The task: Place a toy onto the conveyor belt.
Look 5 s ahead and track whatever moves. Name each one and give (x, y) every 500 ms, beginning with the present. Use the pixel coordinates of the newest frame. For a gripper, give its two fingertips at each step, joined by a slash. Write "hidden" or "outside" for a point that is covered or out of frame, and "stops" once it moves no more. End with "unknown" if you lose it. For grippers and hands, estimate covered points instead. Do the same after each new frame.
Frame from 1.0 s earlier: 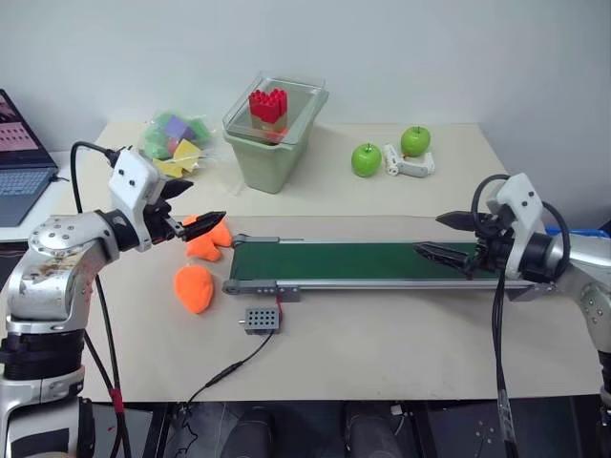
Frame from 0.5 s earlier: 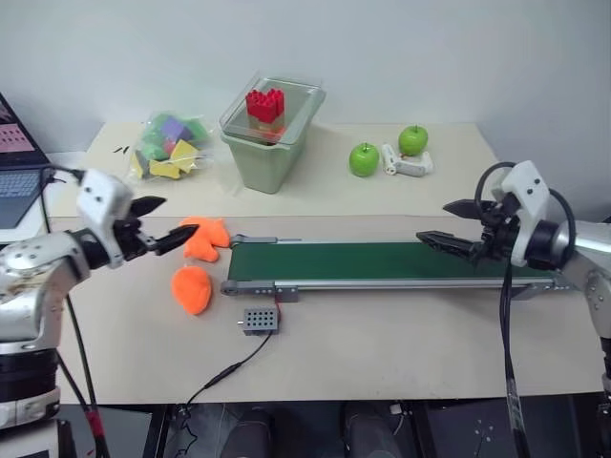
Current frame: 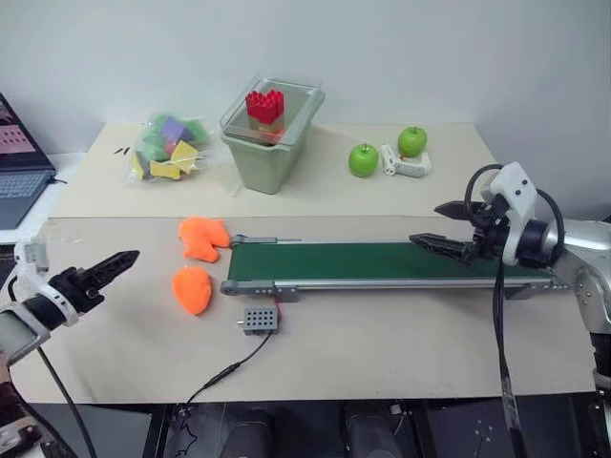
orange carrot plush keychain: (192, 289) (192, 289) (200, 285) (200, 283) (185, 273) (189, 224) (227, 214) (251, 217) (251, 240) (257, 252) (298, 250)
left gripper: (133, 260)/(139, 252) (147, 311)/(146, 284) (176, 296)/(174, 271) (195, 285)/(197, 261) (181, 269)/(183, 261) (187, 220)/(189, 215) (234, 214)/(231, 221) (265, 218)/(260, 231) (264, 241)/(260, 253) (267, 253)/(263, 265) (283, 223)/(281, 260)
right gripper: (433, 209)/(409, 238) (445, 208)/(418, 237) (462, 208)/(433, 238) (468, 210)/(439, 240) (467, 209)/(437, 238) (451, 212)/(423, 241) (450, 215)/(421, 243) (449, 220)/(421, 247) (453, 230)/(428, 261) (453, 223)/(428, 255) (455, 224)/(430, 256)

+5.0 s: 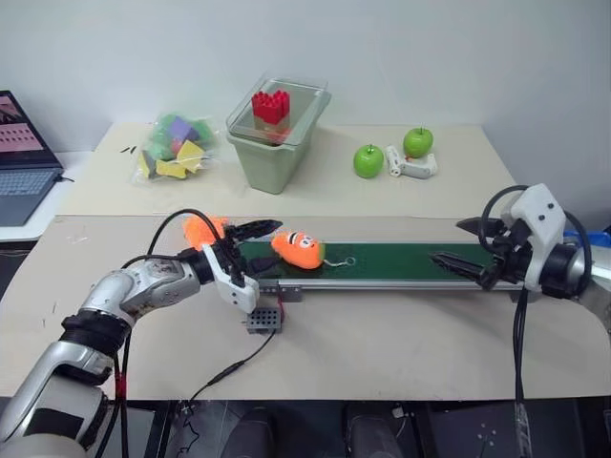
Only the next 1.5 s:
orange carrot plush keychain: (298, 250) (349, 255) (403, 255) (456, 255)
left gripper: (283, 223)/(281, 260) (223, 244)/(232, 286) (222, 222)/(239, 259) (221, 196)/(244, 229)
right gripper: (455, 224)/(430, 256) (463, 225)/(436, 256) (458, 216)/(432, 248) (453, 206)/(426, 238)

